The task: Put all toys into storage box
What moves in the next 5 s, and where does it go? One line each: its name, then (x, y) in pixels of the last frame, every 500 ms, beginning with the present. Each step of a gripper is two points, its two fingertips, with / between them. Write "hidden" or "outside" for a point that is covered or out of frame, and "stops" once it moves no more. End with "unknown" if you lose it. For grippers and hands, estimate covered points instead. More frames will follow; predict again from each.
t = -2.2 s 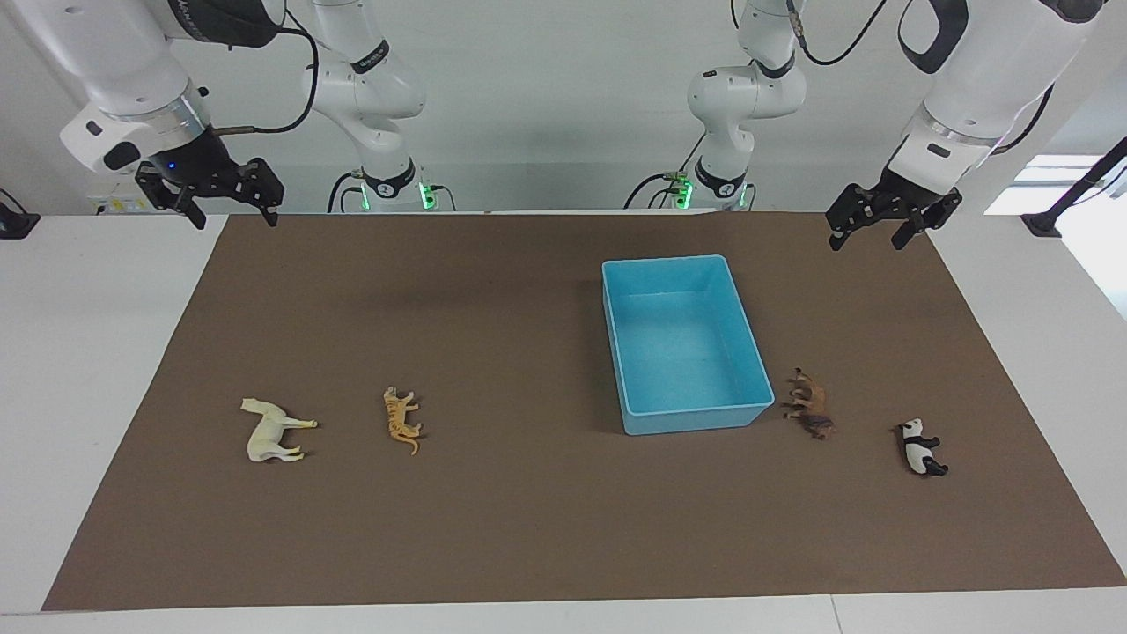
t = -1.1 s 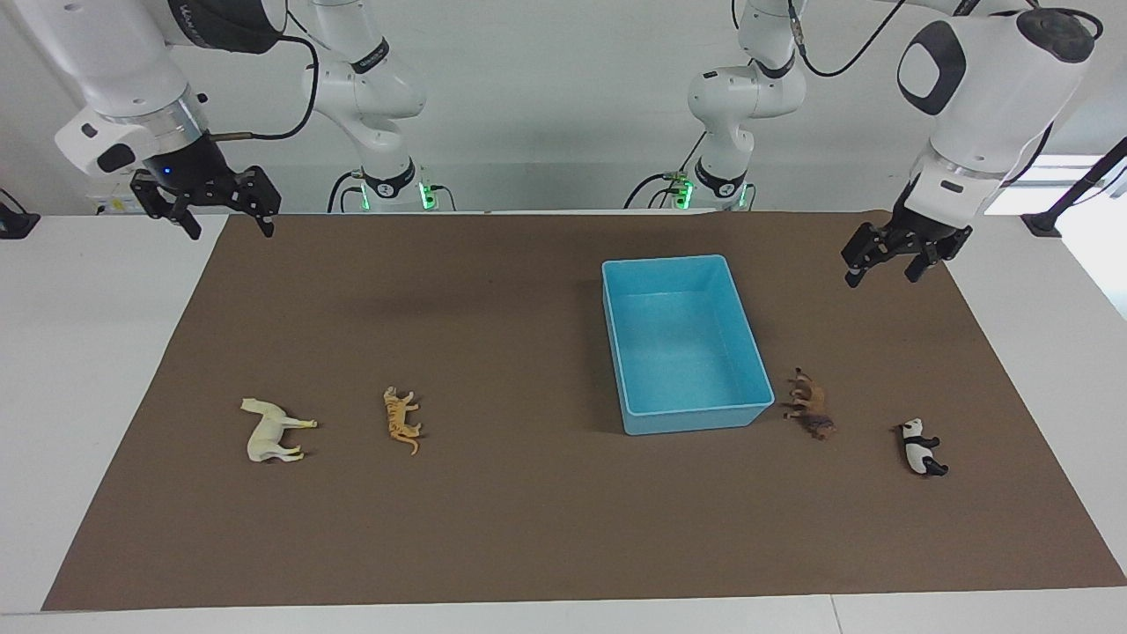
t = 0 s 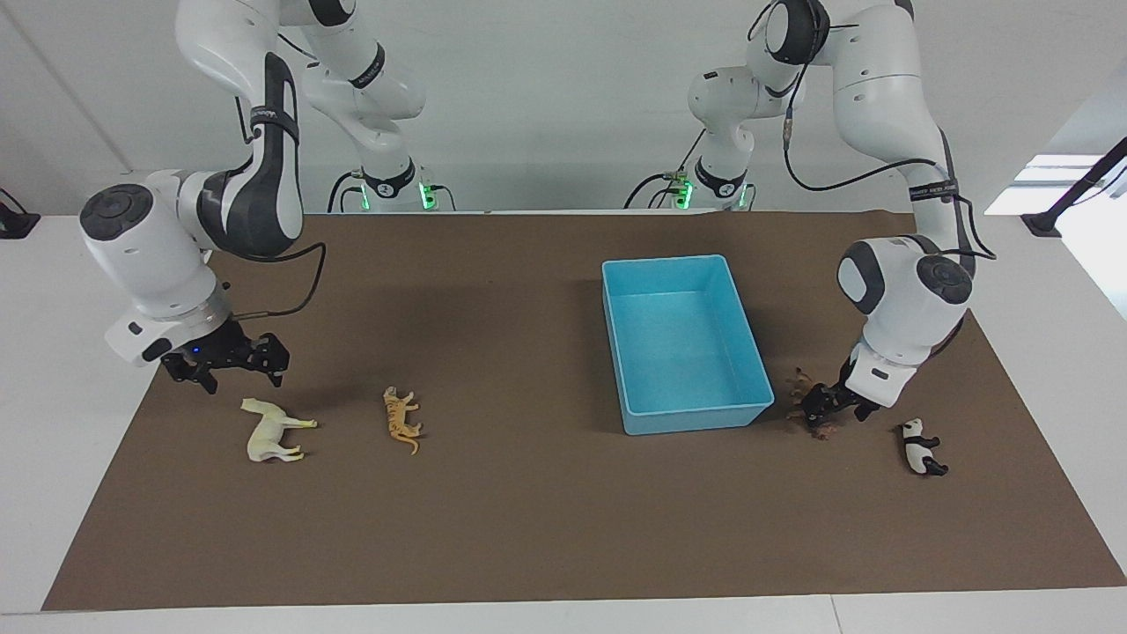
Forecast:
cream toy horse: (273, 432) (273, 432) (273, 432) (273, 432) (275, 433) (287, 424) (415, 367) (547, 328) (600, 332) (653, 337) (670, 336)
brown toy lion: (810, 405) (815, 405) (838, 400) (778, 353) (724, 370) (703, 379) stops
robot's left gripper: (813, 424)/(858, 418) (807, 426)/(844, 420) (824, 422)/(845, 419) (785, 375)/(808, 369) (690, 368)/(716, 360) (792, 373)/(842, 362) (903, 421)/(958, 418) (924, 449)/(981, 445) (903, 453)/(958, 452) (895, 451)/(942, 450) (910, 449)/(935, 448)
robot's right gripper: (215, 391)/(276, 385) (227, 411)/(285, 405) (232, 435)/(289, 429) (240, 444)/(296, 438) (250, 448)/(301, 442) (266, 448)/(292, 445) (373, 369)/(402, 367) (596, 326)/(621, 324) (652, 330)/(678, 327) (615, 323)/(667, 327) (484, 380)/(543, 387)

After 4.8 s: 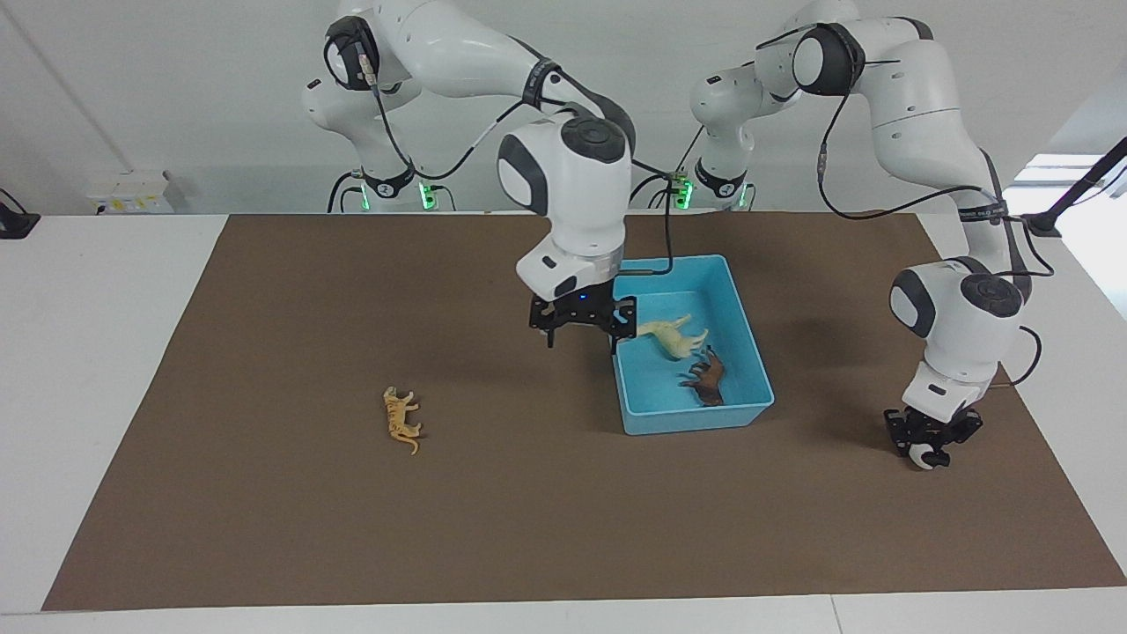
orange toy tiger: (402, 419) (402, 419) (403, 421) (406, 420) (408, 419) (433, 401) (474, 370) (535, 338) (665, 316) (690, 325) (697, 322)
black and white toy panda: (924, 446) (924, 434) (792, 360) (753, 382) (734, 393) stops
robot's left gripper: (906, 452)/(933, 452) (908, 442)/(932, 439) (771, 366)/(795, 361) (703, 355)/(752, 344) (803, 296)/(857, 285) (829, 236)/(886, 228) (829, 231)/(886, 227) (825, 236)/(882, 232) (827, 238)/(884, 233) (820, 251)/(876, 246) (818, 253)/(873, 249)
robot's right gripper: (551, 347)/(608, 353) (395, 423)/(455, 431) (367, 442)/(419, 449) (372, 429)/(422, 433) (387, 431)/(438, 425) (400, 431)/(422, 428) (412, 422)/(417, 421) (536, 365)/(543, 365) (670, 334)/(675, 334) (666, 317)/(707, 318) (520, 327)/(585, 330)

